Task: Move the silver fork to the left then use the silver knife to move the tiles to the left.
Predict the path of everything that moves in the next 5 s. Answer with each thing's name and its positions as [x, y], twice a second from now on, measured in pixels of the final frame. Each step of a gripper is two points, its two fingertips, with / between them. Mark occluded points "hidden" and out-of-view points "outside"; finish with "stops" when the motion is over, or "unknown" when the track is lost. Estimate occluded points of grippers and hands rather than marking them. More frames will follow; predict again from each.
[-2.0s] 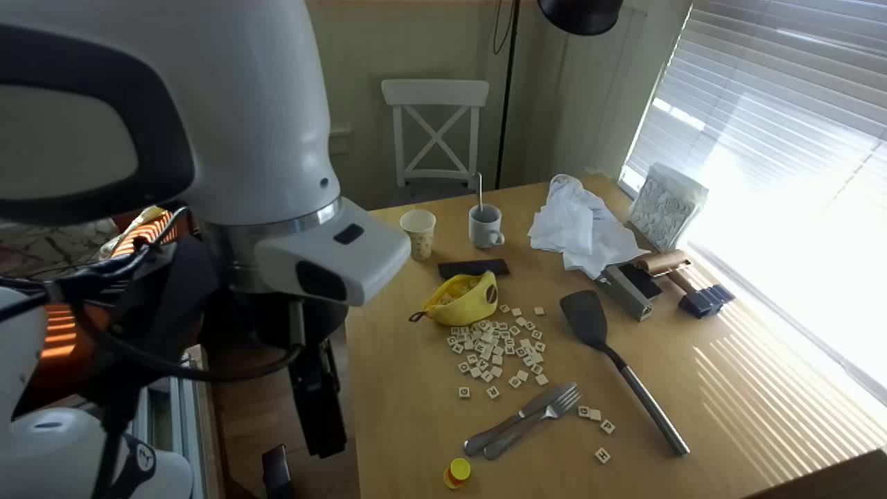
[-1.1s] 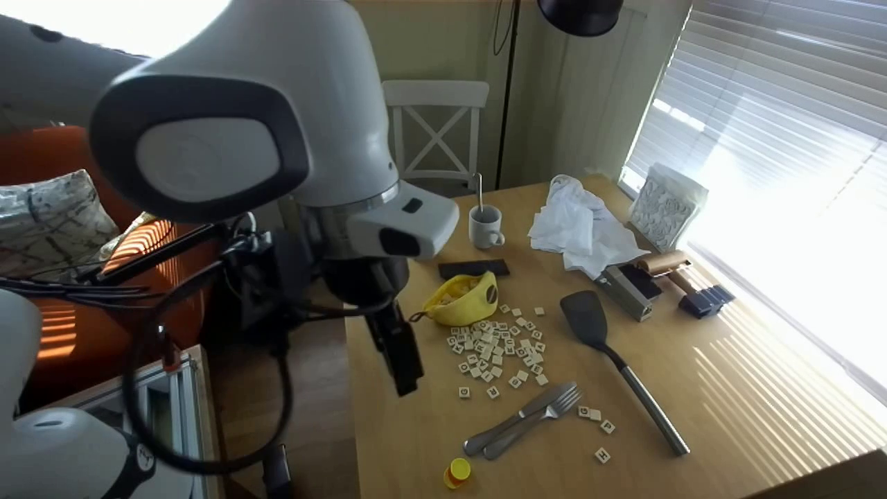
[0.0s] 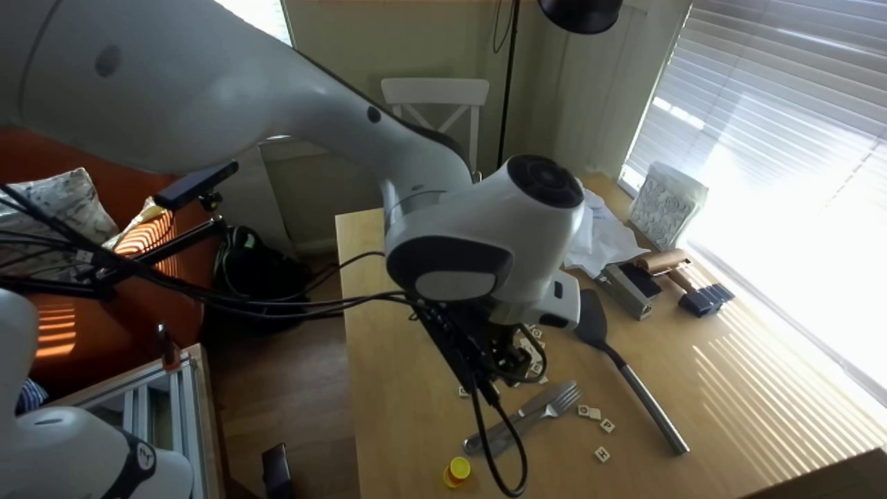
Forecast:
gripper: [495, 380]/[463, 335] [498, 387]/[466, 345] [510, 422]/[480, 379] [511, 421]/[481, 378] [522, 425]/[490, 384] [527, 439]/[495, 398] [538, 444]/[506, 401] [548, 441]/[521, 401] [548, 438]/[530, 410] [552, 437]/[538, 414] [550, 428]/[548, 424]

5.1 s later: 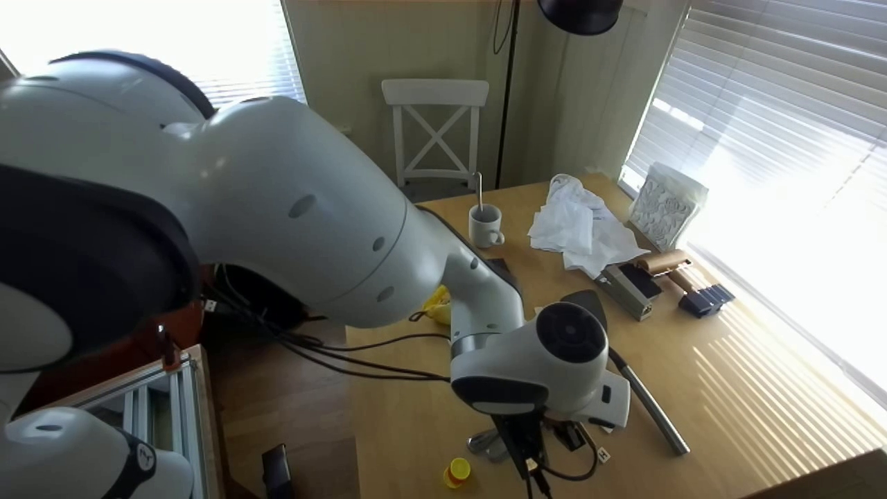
silver fork: [535, 420] [552, 369] [539, 283] [537, 272] [535, 262] [531, 256] [532, 265] [529, 268] stops
gripper: [551, 427]/[548, 423] [566, 371]/[563, 367] [548, 281]/[545, 279] [548, 282]/[545, 280] [541, 261]/[537, 259] [538, 251]/[535, 250] [539, 261]/[536, 260] [533, 264]/[530, 263] [528, 269]/[525, 268] [541, 259]/[524, 254] [586, 240]/[547, 225]

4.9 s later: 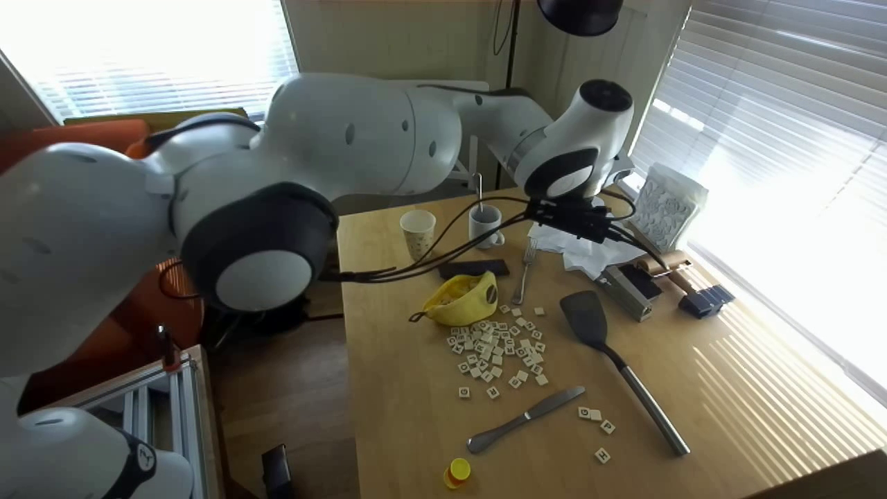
silver knife: [528, 417] [528, 417] [528, 417] [528, 417] [528, 417] [528, 417] [528, 417] [528, 417] [529, 417] [538, 417] [547, 416]
gripper: [578, 238]/[544, 226] [583, 268]/[543, 247] [563, 325]/[525, 298] [533, 356]/[498, 325] [535, 362]/[500, 330] [539, 436]/[505, 393] [536, 452]/[503, 407] [531, 447]/[499, 404] [524, 440]/[506, 416] [517, 433]/[509, 421] [522, 425]/[517, 419]

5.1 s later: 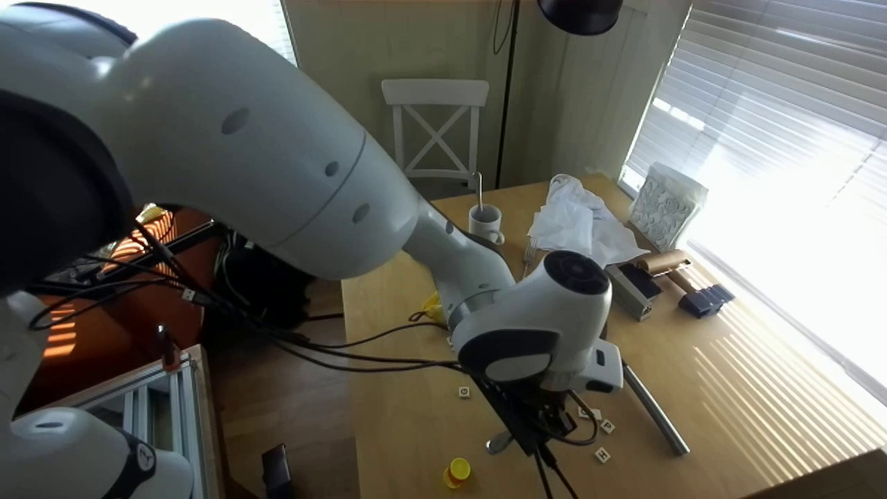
silver knife: [549, 416] [580, 459] [590, 491] [588, 488] [584, 483] [582, 478] [583, 475] [572, 459] [562, 438] [543, 425] [509, 422]
gripper: [534, 427]/[529, 420] [573, 477]/[567, 469] outside outside [570, 487]/[565, 481] outside/[564, 493] [571, 492]/[565, 486] [566, 471]/[559, 466] [561, 453]/[555, 449] [546, 438]/[539, 435] [511, 437]/[504, 434]

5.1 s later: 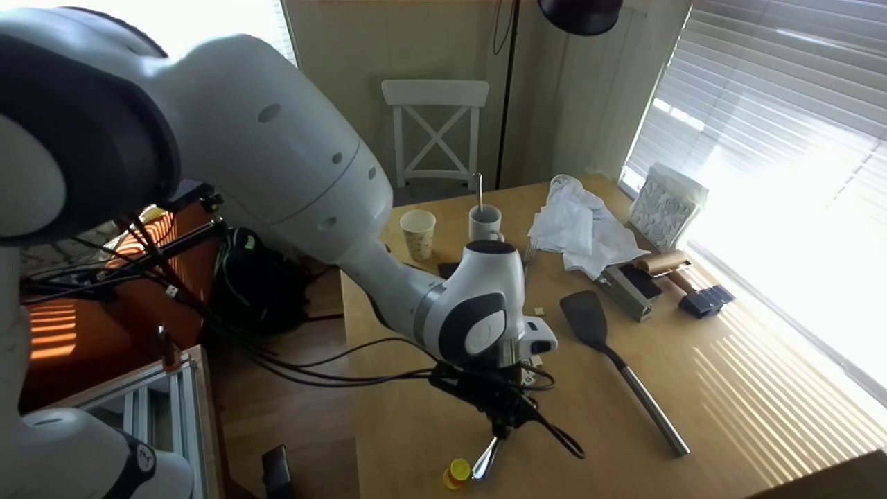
silver knife: [504, 421] [488, 400] [478, 388] [469, 379] [465, 378] [468, 369] [464, 351] [453, 337] [444, 333] stops
gripper: [506, 435]/[500, 432] [486, 411]/[480, 408] [481, 401]/[474, 399] [467, 392]/[461, 389] [463, 390]/[457, 387] [468, 383]/[462, 380] [464, 365]/[458, 362] [450, 345]/[443, 343] [444, 347]/[437, 345] [441, 351]/[434, 349] [442, 354]/[435, 352]

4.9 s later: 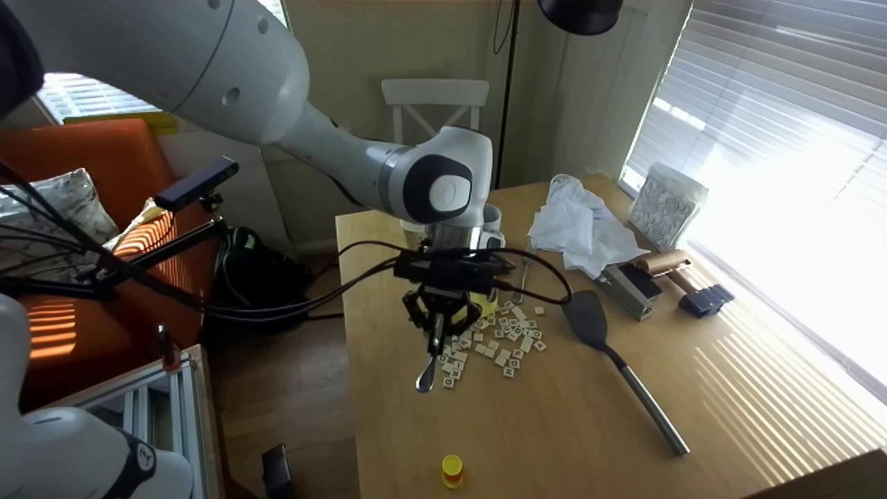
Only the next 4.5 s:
silver knife: [439, 338] [438, 338] [462, 353] [508, 391] [528, 406] [530, 411] [525, 412] stops
gripper: [442, 353]/[434, 352] [442, 355]/[434, 353] [451, 359]/[444, 356] [500, 409]/[493, 403] [518, 422]/[514, 415] [521, 425]/[518, 417] [513, 425]/[510, 418] [506, 425]/[503, 418] [510, 429]/[500, 408] [539, 406]/[512, 365]

